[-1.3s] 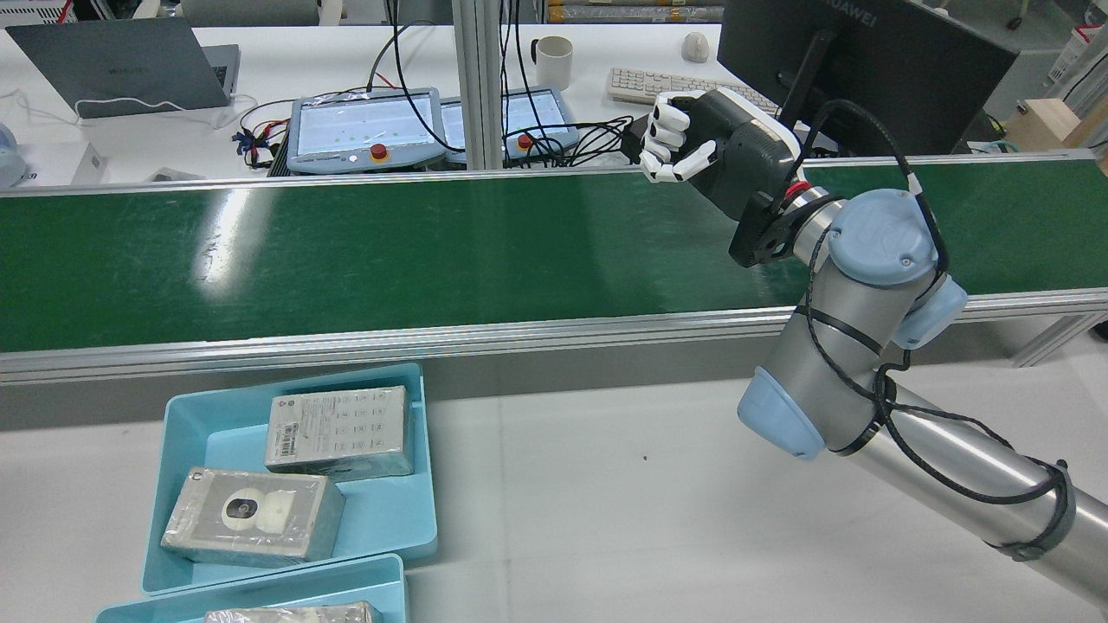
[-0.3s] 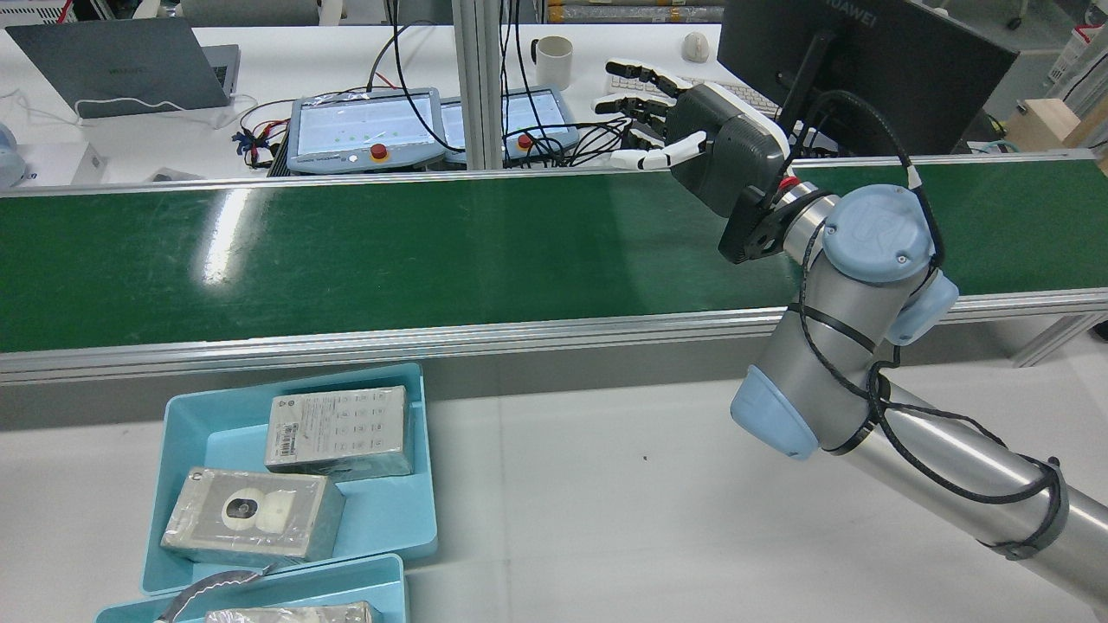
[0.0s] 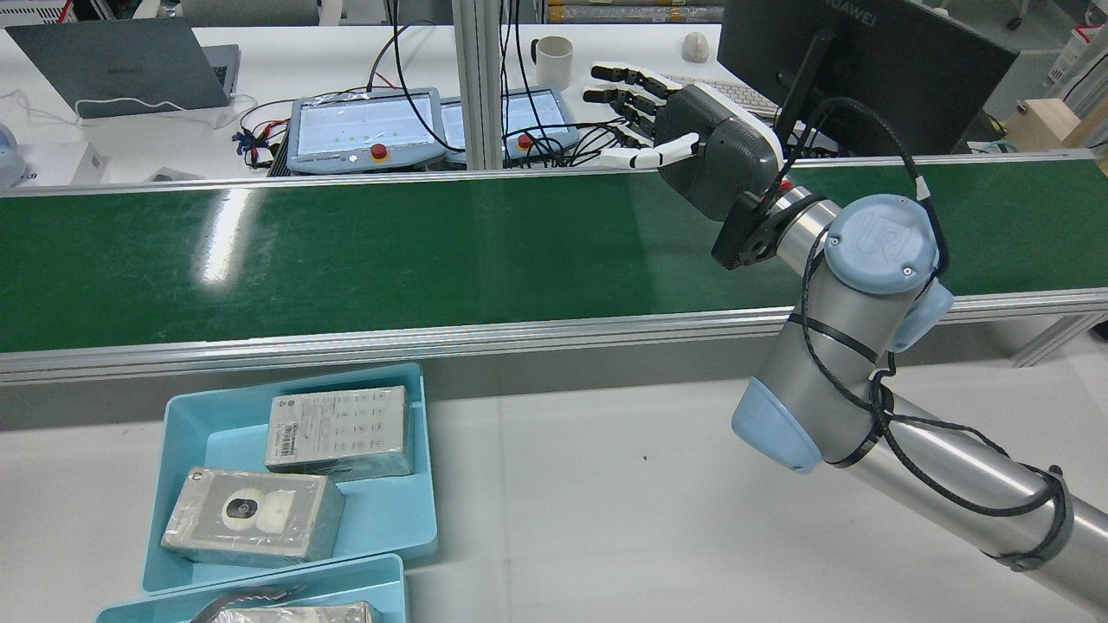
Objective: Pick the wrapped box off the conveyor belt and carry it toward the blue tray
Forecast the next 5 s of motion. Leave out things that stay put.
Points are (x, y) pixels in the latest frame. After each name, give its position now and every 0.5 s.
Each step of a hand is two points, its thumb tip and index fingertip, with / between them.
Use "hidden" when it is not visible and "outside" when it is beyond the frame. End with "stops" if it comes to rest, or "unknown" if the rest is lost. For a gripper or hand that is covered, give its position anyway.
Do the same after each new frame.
white plastic-wrapped box: hidden hidden hidden hidden hidden hidden (7, 260) (12, 254) (22, 244) (34, 234) (48, 229)
shiny plastic-wrapped box: (291, 614) (298, 615) (306, 616) (311, 616) (308, 613) (305, 610) (309, 611) (313, 612) (315, 611) (314, 613) (289, 608)
five-fingered robot hand: (601, 156)/(592, 71) (617, 135)/(603, 55) (633, 114)/(614, 39) (650, 95)/(628, 24) (676, 88)/(652, 16) (702, 80)/(676, 7) (707, 75)/(682, 3) (659, 124)/(642, 52) (589, 201)/(582, 127) (595, 200)/(588, 116) (582, 196)/(571, 121)

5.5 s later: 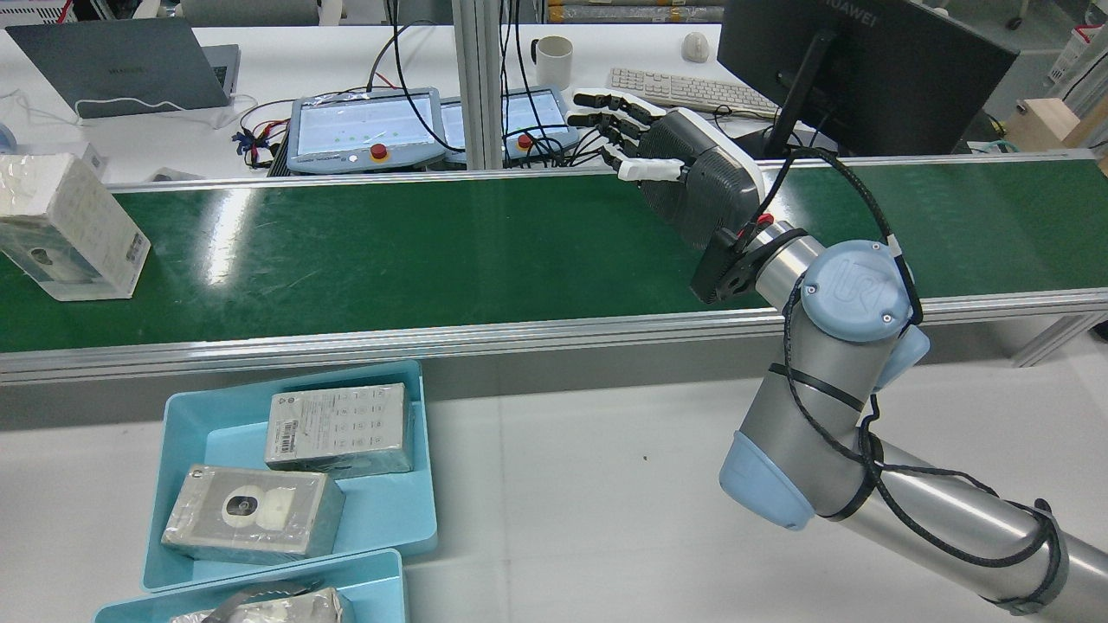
white plastic-wrapped box: (67, 227) (93, 225) (118, 224) (144, 222) (173, 220) (201, 218) (230, 218) (259, 217) (286, 215) (313, 214) (341, 213)
five-fingered robot hand: (604, 154)/(573, 95) (605, 156)/(572, 92) (605, 158)/(572, 88) (607, 159)/(572, 85) (613, 161)/(580, 86) (608, 162)/(576, 91) (582, 184)/(560, 107) (563, 193)/(550, 108) (530, 187)/(523, 101) (492, 184)/(489, 105) (479, 194)/(475, 114)

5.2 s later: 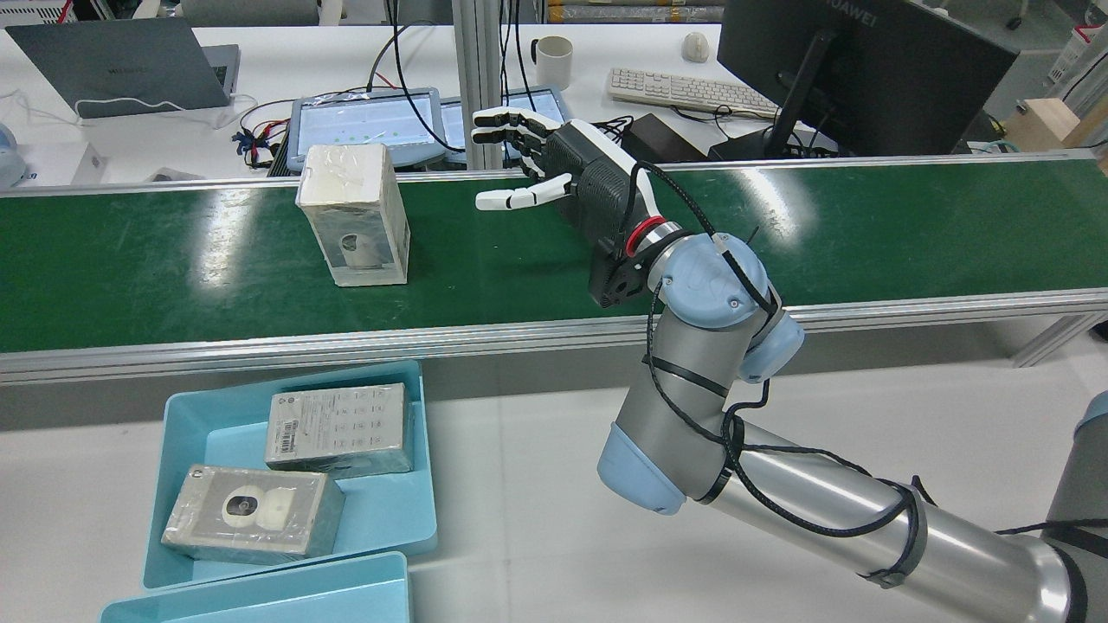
white plastic-wrapped box: (355, 213) (382, 211) (408, 211) (434, 209) (459, 210) (479, 211) (478, 218) (382, 274) (292, 356) (255, 381) (200, 440)
five-fingered robot hand: (476, 201)/(473, 118) (462, 220)/(459, 140) (459, 223)/(456, 142) (461, 220)/(456, 141) (458, 223)/(453, 145) (460, 232)/(460, 152) (471, 245)/(471, 149) (368, 299)/(383, 177) (253, 385)/(270, 267) (217, 405)/(213, 272) (192, 403)/(181, 258)

